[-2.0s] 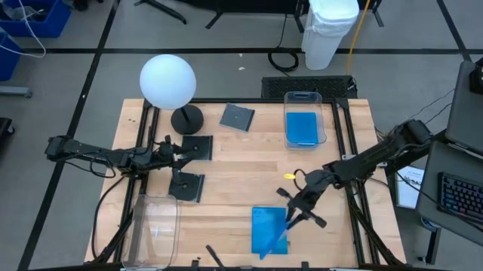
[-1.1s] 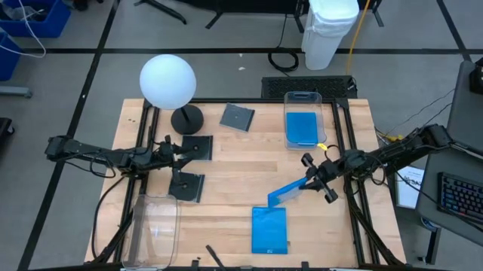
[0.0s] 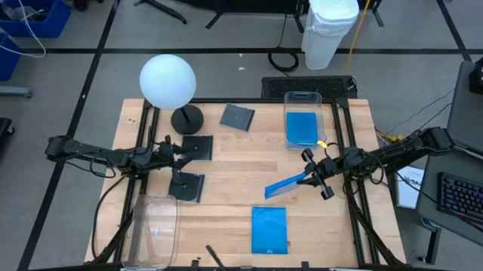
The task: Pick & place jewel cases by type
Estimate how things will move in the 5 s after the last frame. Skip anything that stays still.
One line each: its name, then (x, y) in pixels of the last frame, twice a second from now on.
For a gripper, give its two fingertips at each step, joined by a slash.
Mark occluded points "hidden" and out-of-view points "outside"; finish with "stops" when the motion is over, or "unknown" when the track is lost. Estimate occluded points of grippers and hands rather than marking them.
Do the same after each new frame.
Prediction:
blue disc case: (285, 186) (280, 151) (286, 132) (296, 113) (302, 110) (301, 117) (300, 121) (301, 123) stops
robot's right gripper: (295, 181)/(295, 180) (290, 151)/(291, 149) (296, 138)/(297, 136) (306, 116)/(307, 114) (310, 115)/(312, 114) (310, 118)/(311, 118) (304, 118)/(312, 113) (290, 124)/(297, 117) (283, 131)/(287, 123) (280, 137)/(280, 136) (291, 117)/(293, 115)

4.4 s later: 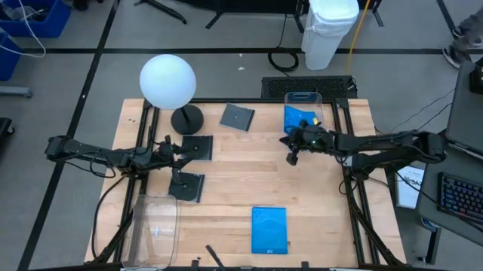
blue disc case: (301, 126) (303, 125) (305, 123) (306, 123) (308, 123) (310, 123) (314, 123) (319, 123) stops
clear plastic container: (305, 120) (306, 120) (308, 119) (309, 118) (309, 119) (311, 119) (316, 119) (321, 119) stops
blue disc case: (303, 129) (304, 128) (306, 127) (307, 127) (308, 127) (310, 127) (315, 127) (321, 127) stops
robot's right gripper: (279, 139)/(279, 138) (290, 118)/(292, 116) (285, 127)/(290, 121) (287, 128)/(294, 120) (292, 127)/(298, 122) (288, 130)/(294, 123) (301, 124)/(305, 117) (309, 120)/(313, 115) (316, 118)/(320, 114) (322, 119)/(326, 115) (305, 123)/(310, 118)

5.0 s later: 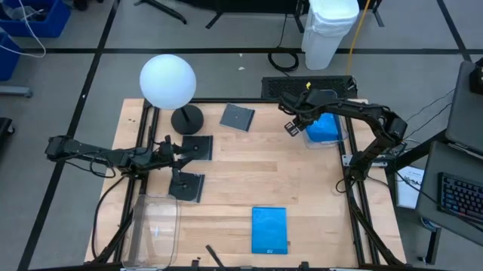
blue disc case: (321, 123) (321, 123) (321, 123) (320, 123) (319, 124) (315, 125) (311, 127) stops
robot's right gripper: (305, 123)/(310, 118) (308, 127)/(314, 121) (312, 126)/(318, 121) (309, 128)/(314, 123) (317, 126)/(323, 121) (328, 125)/(328, 124) (320, 119)/(320, 118) (325, 121)/(325, 120) (330, 127)/(333, 119) (329, 124)/(335, 118) (284, 116)/(288, 110)

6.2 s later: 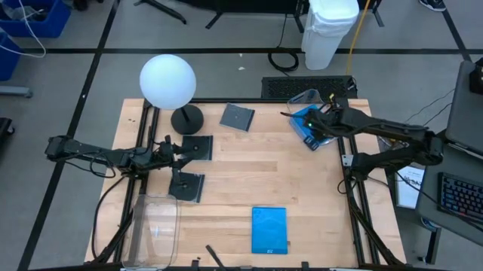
blue disc case: (311, 126) (311, 125) (312, 123) (312, 122) (309, 128) (305, 134) (302, 139) (308, 134) stops
clear plastic container: (314, 120) (314, 119) (315, 118) (315, 118) (312, 122) (308, 127) (305, 131) (311, 127) stops
robot's right gripper: (316, 131)/(320, 128) (314, 132)/(316, 129) (323, 141)/(325, 139) (318, 150)/(320, 148) (309, 151)/(311, 149) (276, 134)/(278, 132) (267, 134)/(268, 132) (281, 113)/(282, 111) (268, 129)/(269, 127) (289, 202)/(289, 201) (296, 207)/(296, 207)

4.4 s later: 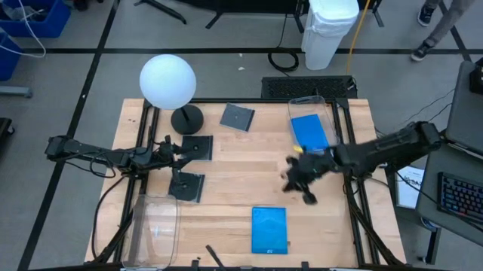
blue disc case: (269, 230) (269, 230) (269, 230) (269, 230) (269, 230) (267, 232) (265, 229) (265, 205) stops
robot's left gripper: (194, 150)/(196, 157) (194, 148)/(196, 155) (195, 151)/(196, 158) (217, 181)/(216, 190) (240, 217)/(239, 226) (246, 228)/(244, 236) (241, 224)/(240, 233) (230, 217)/(228, 225) (239, 200)/(236, 208) (244, 195)/(241, 203) (243, 191)/(241, 199)
robot's right gripper: (283, 191)/(283, 191) (297, 207)/(297, 207) (294, 209)/(294, 209) (295, 207)/(295, 207) (294, 208)/(294, 208) (284, 237)/(284, 237) (273, 232)/(273, 232) (268, 217)/(268, 217) (289, 202)/(289, 202) (289, 208)/(289, 208) (286, 208)/(286, 207)

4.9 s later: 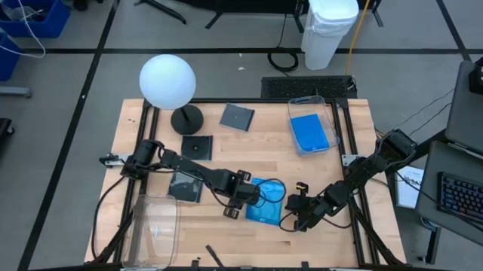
blue disc case: (266, 202) (265, 202) (263, 199) (261, 197) (260, 196) (259, 195) stops
robot's left gripper: (245, 193)/(243, 201) (244, 191)/(242, 199) (246, 192)/(244, 200) (245, 191)/(244, 200) (245, 192)/(243, 200) (244, 192)/(243, 200) (247, 192)/(245, 200) (250, 182)/(248, 190) (247, 185)/(241, 191) (261, 188)/(255, 191) (260, 190)/(254, 192)
robot's right gripper: (285, 208)/(285, 208) (285, 213)/(286, 203) (280, 204)/(283, 193) (274, 205)/(276, 195) (273, 209)/(274, 199) (269, 205)/(270, 196) (264, 203)/(265, 194) stops

